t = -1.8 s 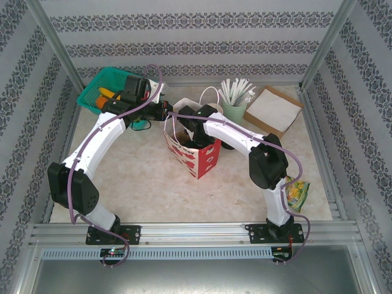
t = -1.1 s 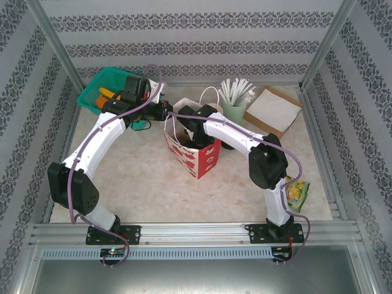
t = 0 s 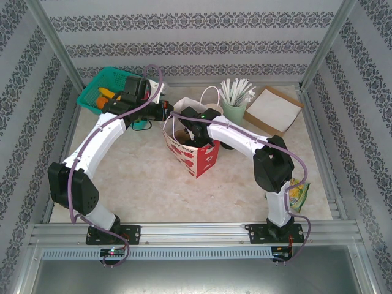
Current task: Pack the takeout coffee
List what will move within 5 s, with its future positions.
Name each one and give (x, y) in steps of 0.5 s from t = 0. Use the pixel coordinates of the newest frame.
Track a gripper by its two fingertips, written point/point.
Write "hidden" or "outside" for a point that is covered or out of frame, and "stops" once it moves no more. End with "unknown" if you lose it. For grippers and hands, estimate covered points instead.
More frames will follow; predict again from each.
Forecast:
coffee cup with black lid: (194, 148) (194, 148) (194, 148) (197, 148) (201, 148) stops
robot's left gripper: (175, 112)/(175, 112) (175, 113)/(175, 113) (175, 113)/(175, 113) (175, 113)/(175, 113) (176, 113)/(176, 113) (175, 113)/(175, 113) (173, 114)/(173, 114) (173, 113)/(173, 113) (173, 113)/(173, 113) (173, 113)/(173, 113) (165, 110)/(176, 109)
robot's right gripper: (190, 158)/(207, 152) (190, 158)/(207, 152) (189, 158)/(208, 152) (187, 152)/(208, 146) (187, 142)/(209, 137) (185, 132)/(209, 125) (203, 127)/(226, 124) (216, 136)/(238, 138) (215, 145)/(235, 150) (214, 141)/(227, 144) (215, 134)/(219, 134)

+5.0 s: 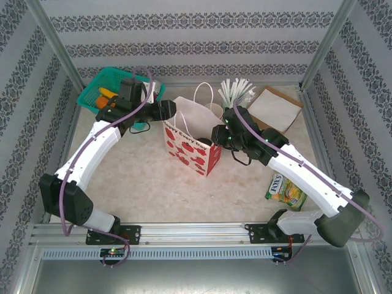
red and white paper bag: (194, 137) (187, 133) (184, 133) (181, 135) (180, 136) (185, 138) stops
robot's left gripper: (164, 110)/(176, 109) (123, 110)/(145, 100) (112, 128)/(132, 115) (122, 145)/(141, 132) (128, 157)/(146, 143) (136, 163)/(153, 149) (135, 158)/(153, 145) (126, 149)/(146, 137) (122, 130)/(138, 116) (128, 120)/(143, 107) (133, 118)/(149, 108)
robot's right gripper: (215, 133)/(219, 134) (214, 124)/(214, 124) (210, 125)/(210, 125) (206, 126)/(207, 125) (200, 123)/(216, 121) (210, 122)/(229, 126) (201, 122)/(219, 127) (235, 99)/(253, 107) (260, 97)/(269, 103) (254, 93)/(260, 98) (253, 95)/(256, 97)

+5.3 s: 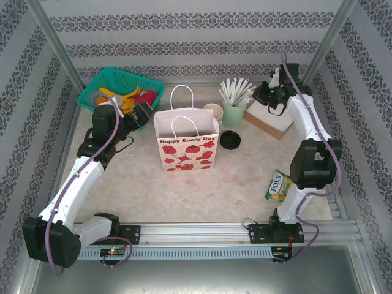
white wrapped straw: (242, 101) (245, 100) (245, 95) (233, 96) (214, 107) (203, 112) (192, 118) (188, 121) (186, 123) (192, 129) (197, 132)
robot's left gripper: (133, 118)/(149, 108) (134, 117)/(150, 108) (141, 108)/(157, 104) (142, 112)/(159, 109) (143, 114)/(160, 111) (145, 115)/(162, 113) (148, 118)/(163, 117) stops
robot's right gripper: (254, 96)/(254, 97) (261, 91)/(262, 91) (260, 90)/(260, 90) (241, 94)/(241, 94) (236, 111)/(237, 110) (220, 109)/(220, 109) (206, 108)/(206, 108) (197, 111)/(197, 110) (195, 112)/(195, 111) (195, 114)/(196, 109) (202, 110)/(209, 97)

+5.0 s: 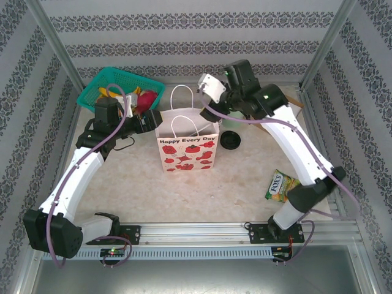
white paper napkin: (274, 110) (274, 110) (274, 110) (274, 110) (274, 113) (273, 118) stops
cardboard napkin tray: (273, 112) (273, 112) (273, 112) (273, 112) (273, 115) (273, 119) stops
robot's left gripper: (145, 120)/(162, 117) (141, 122)/(159, 114) (144, 121)/(163, 114) (143, 123)/(163, 115) (142, 125)/(162, 116) (142, 126)/(162, 117) (143, 127)/(163, 118) (146, 127)/(165, 118) (146, 127)/(165, 118) (155, 124)/(173, 118) (154, 124)/(173, 117)
robot's right gripper: (204, 110)/(213, 95) (261, 99)/(285, 102) (274, 110)/(294, 118) (266, 116)/(283, 124) (262, 123)/(279, 131) (244, 126)/(261, 134) (237, 123)/(252, 133) (261, 120)/(280, 127) (263, 123)/(283, 127) (262, 127)/(277, 129) (270, 128)/(270, 128)

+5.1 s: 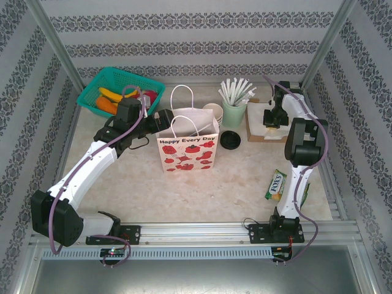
white paper napkin: (271, 120) (271, 118) (271, 116) (272, 113) (272, 112) (272, 116) (272, 119) (271, 120) stops
robot's right gripper: (270, 128)/(270, 128) (274, 123)/(274, 123) (273, 117)/(274, 117) (272, 112)/(273, 112) (268, 112)/(268, 112) (273, 123)/(274, 123) (280, 122)/(283, 122) (258, 120)/(270, 119) (252, 125)/(265, 125) (257, 126)/(270, 133) (260, 129)/(262, 130)

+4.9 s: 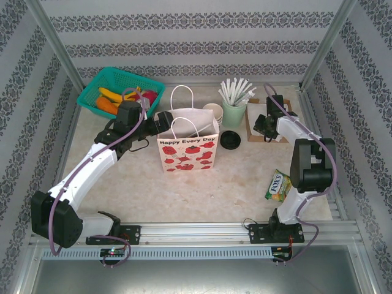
white paper napkin: (269, 121) (268, 121) (267, 122) (267, 121) (268, 121) (268, 118) (268, 114) (270, 110) (277, 100) (250, 96) (214, 92)
robot's left gripper: (154, 126)/(172, 119) (154, 126)/(172, 119) (154, 126)/(172, 120) (153, 127)/(171, 120) (152, 128)/(170, 121) (151, 127)/(170, 121) (150, 127)/(169, 120) (150, 127)/(169, 120) (148, 112)/(168, 109) (161, 88)/(180, 96) (193, 79)/(208, 101)
robot's right gripper: (258, 128)/(263, 131) (263, 117)/(264, 117) (262, 125)/(263, 125) (256, 127)/(269, 128) (250, 142)/(261, 129) (253, 144)/(255, 128) (259, 132)/(259, 130) (276, 114)/(276, 114) (296, 95)/(296, 95) (267, 81)/(267, 80) (218, 79)/(218, 79)

